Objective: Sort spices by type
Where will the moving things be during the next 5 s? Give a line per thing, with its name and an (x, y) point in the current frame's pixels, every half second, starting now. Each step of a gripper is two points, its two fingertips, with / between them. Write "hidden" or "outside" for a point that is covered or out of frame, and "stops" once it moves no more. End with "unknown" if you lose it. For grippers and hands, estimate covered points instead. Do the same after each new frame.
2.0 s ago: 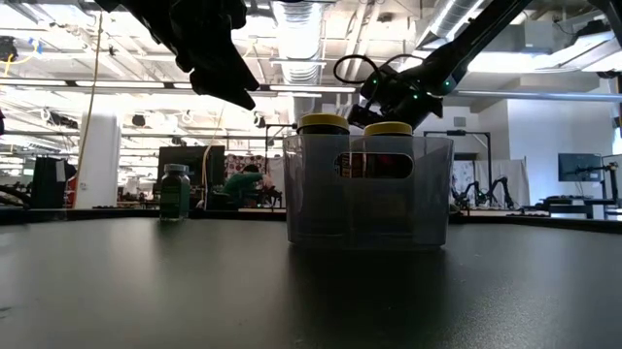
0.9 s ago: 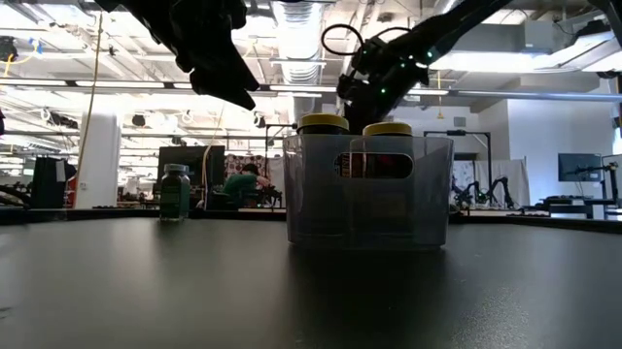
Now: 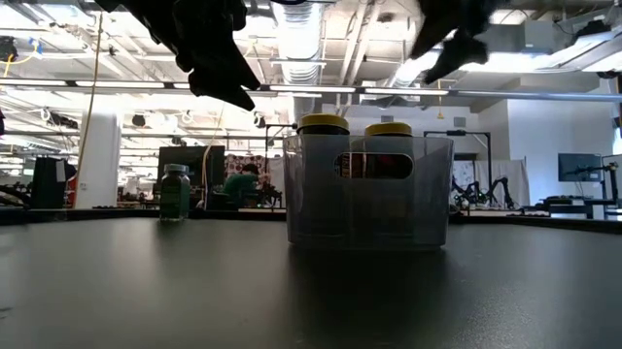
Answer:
robot's left gripper: (259, 97)/(262, 78) (249, 86)/(247, 58) (195, 52)/(199, 21) (160, 15)/outside outside outside (12, 6)/outside (58, 39)/outside (65, 39)/outside (71, 36)/outside (85, 53)/(63, 13)
robot's right gripper: (411, 61)/(425, 84) (490, 36)/(509, 63) (543, 48)/(548, 71) (574, 74)/(566, 101) (539, 70)/(533, 96) (521, 74)/(522, 99) (517, 69)/(518, 96) (505, 73)/(510, 98) stops

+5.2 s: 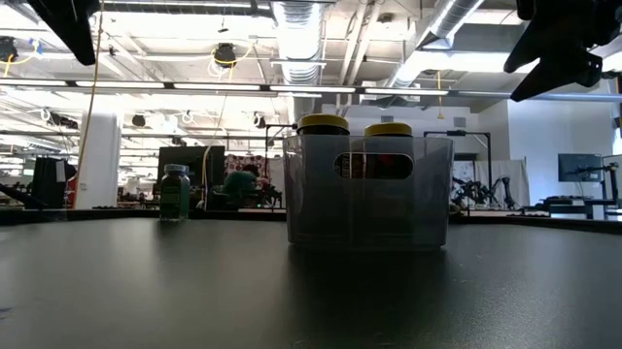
robot's left gripper: (99, 54)/(76, 13) (102, 53)/(38, 18) (105, 46)/(9, 22) outside outside outside outside outside outside outside outside
robot's right gripper: (503, 71)/(512, 98) (500, 69)/(513, 100) (494, 85)/(515, 114) (492, 99)/(513, 126) (501, 73)/(516, 107) (482, 51)/(499, 92) (467, 39)/(485, 84) (463, 29)/(481, 77) stops

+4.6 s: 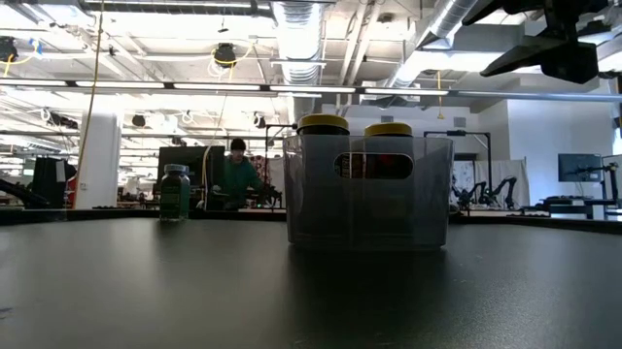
green-labelled oregano jar: hidden hidden hidden hidden hidden (71, 15) (205, 56) (295, 111) (347, 145) (367, 161) (363, 164)
robot's left gripper: outside outside outside outside outside outside (209, 24)/outside (317, 91)/(335, 52) (335, 108)/(359, 77) (338, 111)/(367, 81) (338, 112)/(369, 82)
robot's right gripper: (462, 25)/(480, 75) (462, 25)/(480, 75) (462, 26)/(480, 75) (463, 28)/(481, 77) (464, 29)/(481, 77) (465, 29)/(481, 77) (471, 34)/(487, 82) (474, 34)/(489, 82) (478, 41)/(492, 87) stops

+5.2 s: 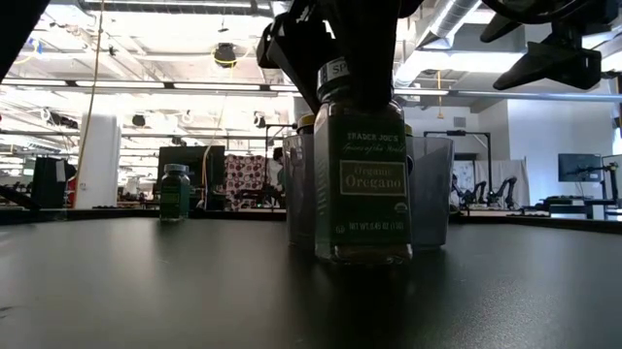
robot's left gripper: (337, 111)/(369, 80) (339, 115)/(388, 71) (331, 104)/(375, 62) (330, 103)/(375, 60) (322, 75)/(362, 24) (244, 48)/outside (261, 40)/outside (166, 77)/(79, 24) (128, 69)/(62, 10) (123, 71)/(52, 16) (133, 73)/(73, 24)
robot's right gripper: (480, 42)/(493, 88) (482, 42)/(495, 88) (483, 42)/(495, 88) (484, 46)/(497, 91) (485, 48)/(498, 92) (491, 60)/(504, 101) outside/(474, 37) outside outside outside/(296, 20) outside/(300, 24)

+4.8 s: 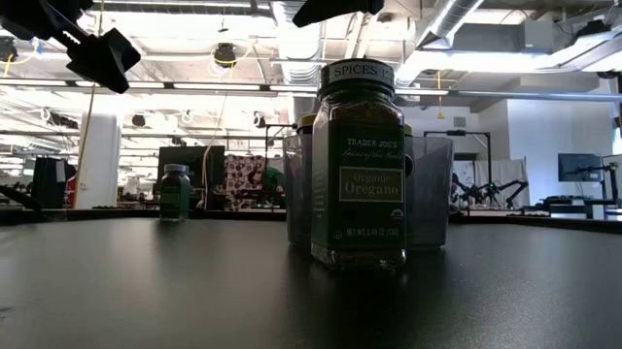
green-labelled oregano jar: (358, 166) (358, 166) (358, 166) (358, 166) (358, 166) (356, 166) (349, 153) hidden hidden hidden hidden
robot's left gripper: (131, 72)/(66, 22) (139, 76)/(84, 29) (141, 76)/(86, 31) (141, 76)/(87, 31) (141, 76)/(87, 31) (142, 77)/(89, 33) (141, 78)/(88, 34) (142, 77)/(89, 33) (140, 78)/(90, 32) (138, 79)/(93, 29) (141, 74)/(97, 21)
robot's right gripper: outside/(301, 26) outside/(297, 43) (318, 46)/(286, 92) (382, 96)/(333, 125) (377, 119)/(330, 144) (370, 147)/(333, 166) (361, 151)/(337, 164) outside/(364, 28) outside outside outside

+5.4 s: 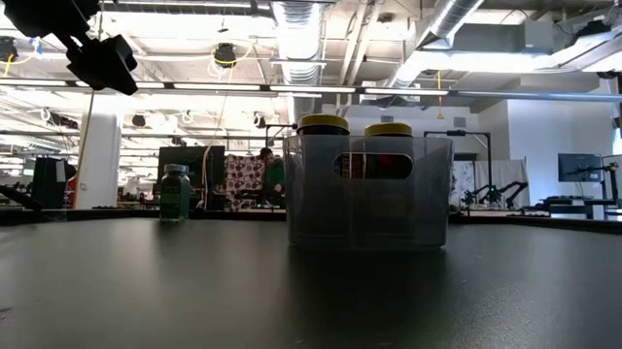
robot's left gripper: (141, 75)/(97, 21) (145, 75)/(103, 25) (145, 76)/(103, 25) (145, 76)/(103, 25) (145, 76)/(103, 25) (144, 78)/(102, 28) (144, 78)/(102, 28) (144, 78)/(102, 29) (147, 78)/(109, 31) stops

